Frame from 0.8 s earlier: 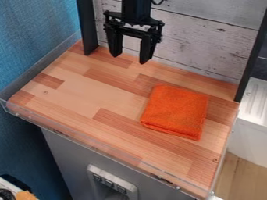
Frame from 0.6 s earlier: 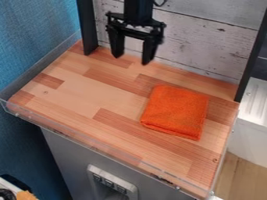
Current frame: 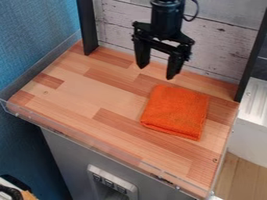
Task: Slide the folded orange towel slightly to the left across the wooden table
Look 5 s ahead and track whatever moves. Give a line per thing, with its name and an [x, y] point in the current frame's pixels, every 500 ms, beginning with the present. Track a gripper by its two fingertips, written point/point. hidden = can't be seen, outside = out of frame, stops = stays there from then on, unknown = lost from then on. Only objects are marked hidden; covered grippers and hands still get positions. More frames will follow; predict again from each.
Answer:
folded orange towel: [176, 111] [176, 111] [176, 111] [176, 111] [176, 111] [174, 112] [166, 114] [153, 116] [151, 116] stops
black robot gripper: [141, 68]/[169, 79] [161, 73]/[187, 85] [168, 89]/[186, 97] [175, 105]/[185, 109] [176, 116]/[181, 118] [171, 117]/[175, 119] [162, 120]/[166, 121] [149, 121]/[154, 123] [132, 107]/[146, 112] [110, 86]/[133, 94] [86, 69]/[111, 76]

